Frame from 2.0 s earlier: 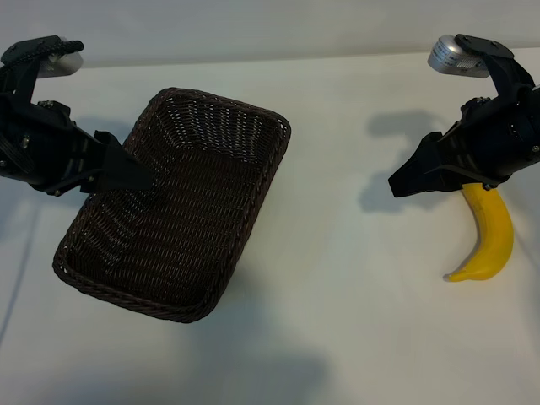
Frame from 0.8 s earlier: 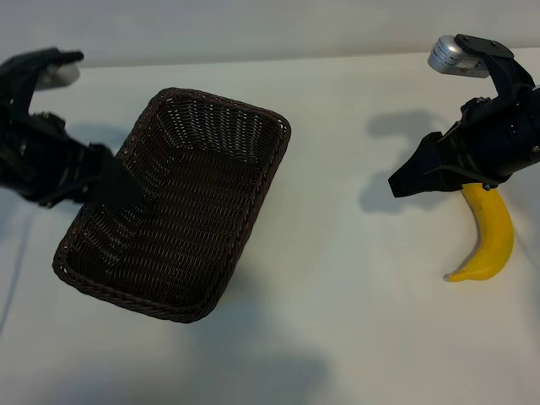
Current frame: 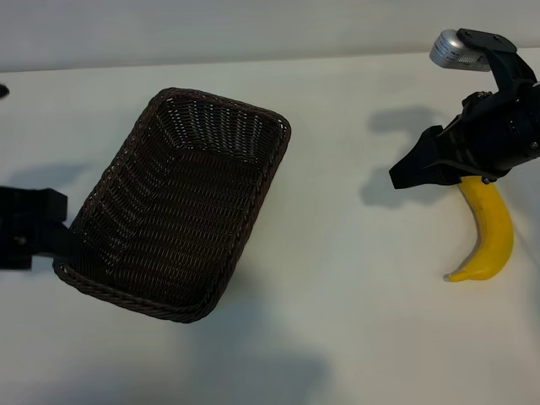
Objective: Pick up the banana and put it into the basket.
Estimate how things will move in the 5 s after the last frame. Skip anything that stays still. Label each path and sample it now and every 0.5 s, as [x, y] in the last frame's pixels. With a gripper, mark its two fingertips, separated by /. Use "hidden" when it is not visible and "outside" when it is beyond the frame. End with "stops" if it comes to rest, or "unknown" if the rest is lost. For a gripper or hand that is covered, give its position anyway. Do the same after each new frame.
dark brown wicker basket: [174, 205] [174, 205] [174, 205] [174, 205] [174, 205] [176, 200] [178, 197] [178, 197] [182, 193] [186, 188] [190, 181]
robot's left gripper: [30, 256]/[73, 246] [33, 288]/[74, 259] [51, 323]/[95, 288] [62, 311]/[101, 272] [87, 310]/[125, 274] [99, 337]/[133, 301] [107, 319]/[138, 282] [108, 304]/[137, 267] [125, 300]/[154, 265] [144, 291]/[170, 258] [142, 290]/[166, 258]

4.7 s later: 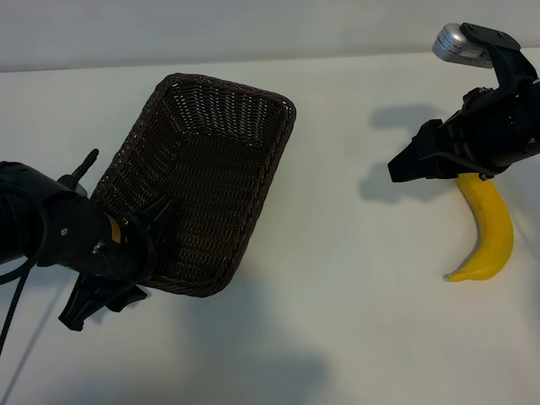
dark brown wicker basket: [188, 185] [191, 178] [198, 174] [197, 150] [207, 141] [225, 158] [243, 178] [261, 193] [277, 196] stops
robot's left gripper: [145, 291]/[171, 258] [146, 282]/[163, 255] [152, 267]/[158, 257] [117, 227]/[124, 217] [99, 177]/[110, 171] [112, 181]/[123, 178] [140, 185]/[150, 183] [161, 198]/[171, 196] [174, 204]/[184, 202] [176, 203]/[185, 202] [166, 199]/[189, 195]

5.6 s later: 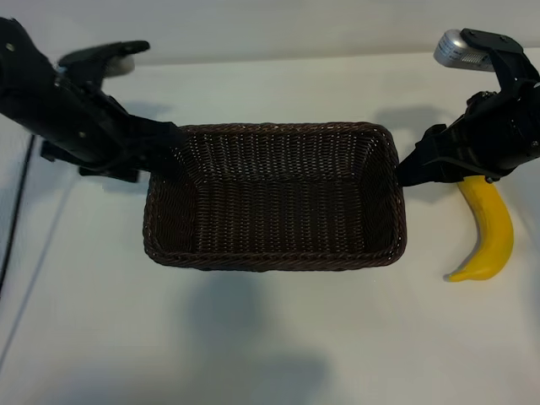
robot's left gripper: [140, 173]/[172, 170] [17, 145]/[56, 142] outside/[16, 157] outside outside outside outside outside stops
robot's right gripper: [403, 178]/[432, 175] [403, 179]/[432, 175] [409, 183]/[440, 179] [417, 190]/[448, 186] [418, 190]/[450, 186] [419, 190]/[450, 186] [420, 193]/[452, 190] [445, 191]/[480, 188] [471, 137]/[512, 134] [489, 153]/[531, 151] [481, 185]/[520, 180]

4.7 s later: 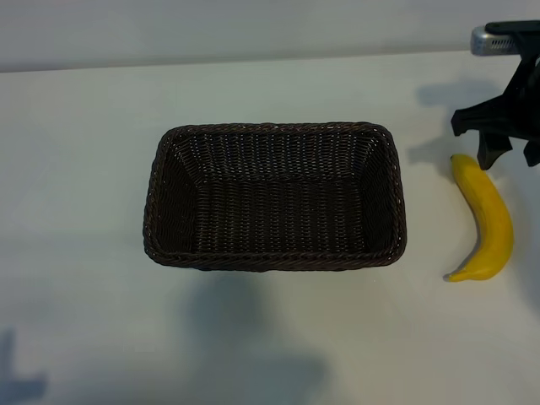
yellow banana: [489, 220] [489, 220] [489, 220] [489, 220] [489, 220] [489, 220] [492, 219] [506, 190] [474, 158] [409, 147] [341, 152]
robot's right gripper: [485, 164]/[526, 161] [479, 196]/[518, 191] [474, 196]/[511, 191] [471, 189]/[508, 184] [469, 207]/[504, 201] [469, 214]/[503, 207] [472, 216]/[499, 211] [484, 189]/[512, 182] [464, 168]/[492, 158] [378, 134]/[403, 120] [318, 158]/[328, 130]

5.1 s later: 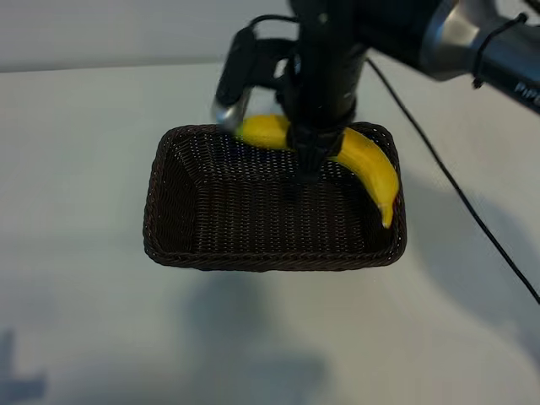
yellow banana: [330, 153] [304, 157] [286, 170] [279, 182] [274, 191] [273, 201] stops
robot's right gripper: [311, 159]/[317, 129] [279, 161]/[277, 130] [271, 187]/[269, 159] [270, 191]/[269, 163] [269, 191]/[269, 154] [314, 144]/[325, 108] [411, 101]/[443, 84] [492, 94]/[530, 89] outside outside outside

